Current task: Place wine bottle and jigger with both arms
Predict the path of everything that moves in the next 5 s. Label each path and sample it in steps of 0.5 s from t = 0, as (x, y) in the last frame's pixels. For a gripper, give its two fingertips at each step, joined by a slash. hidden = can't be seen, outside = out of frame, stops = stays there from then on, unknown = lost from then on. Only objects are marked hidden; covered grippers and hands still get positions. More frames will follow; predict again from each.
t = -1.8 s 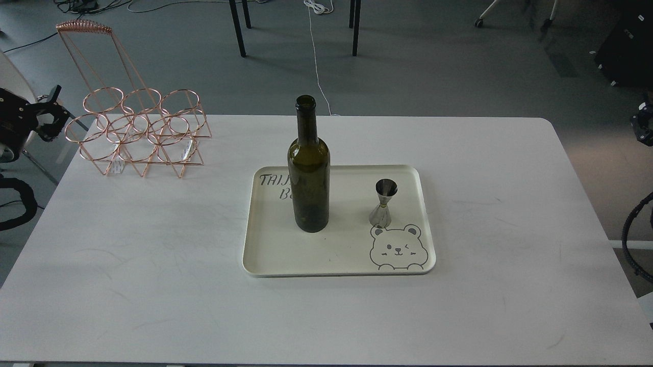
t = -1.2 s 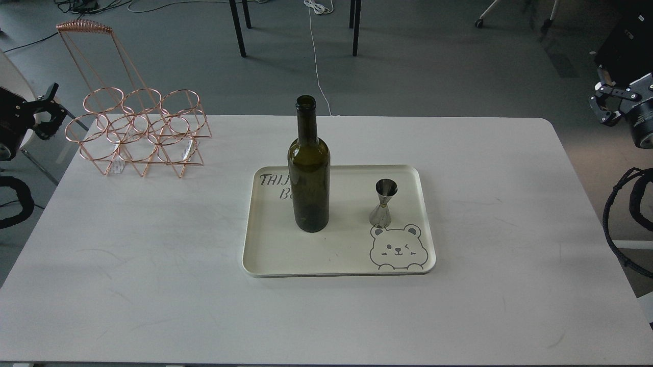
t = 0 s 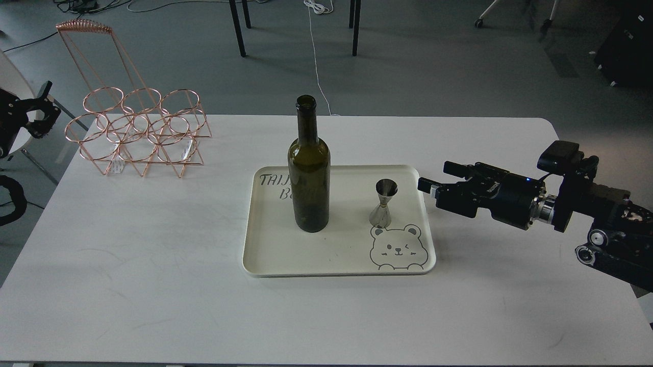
steel jigger: (383, 203) (383, 203) (383, 203) (387, 189) (418, 165) (504, 154) (530, 201) (523, 203) stops
robot's left gripper: outside/(43, 81) outside/(39, 79) outside/(26, 80) outside/(19, 76) outside/(12, 66) outside/(5, 56) outside/(14, 47) outside/(12, 44) outside/(12, 38) outside/(16, 2) (180, 42)/(157, 63)
robot's right gripper: (422, 192)/(445, 176) (386, 207)/(408, 189) (368, 207)/(380, 195) (372, 202)/(374, 200) (404, 140)/(405, 139) (514, 152)/(516, 151) (516, 194)/(523, 193) (509, 196)/(534, 191) (542, 183)/(575, 177) (577, 26)/(598, 46) outside/(604, 26)

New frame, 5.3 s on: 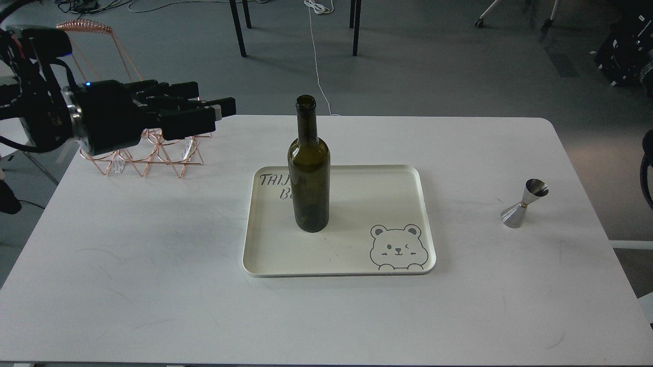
dark green wine bottle: (309, 171) (309, 171) (309, 171) (309, 171) (306, 163) (282, 131) (166, 48) (129, 60) (145, 77) (155, 92) (159, 108)
robot's left gripper: (230, 99)/(196, 88) (304, 137)/(272, 108) (332, 142)/(305, 119) (325, 126)/(308, 112) (323, 121)/(314, 113) (291, 69)/(286, 66) outside outside (127, 0)/outside (148, 28)/(137, 24) (158, 49)/(134, 41)
robot's right gripper: outside/(616, 22) outside/(609, 17) outside/(604, 17) stops

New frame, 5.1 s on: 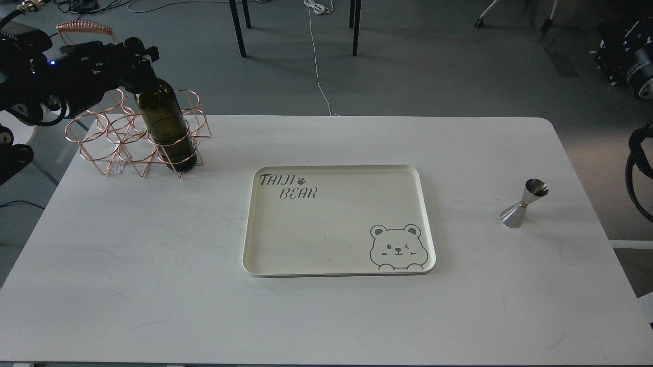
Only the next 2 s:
robot's left gripper: (160, 52)/(129, 42) (127, 1)/(91, 10) outside outside/(26, 25) outside/(56, 92)
robot's right gripper: outside/(604, 22) outside/(605, 21) outside/(621, 23) outside/(634, 56) outside/(624, 93)

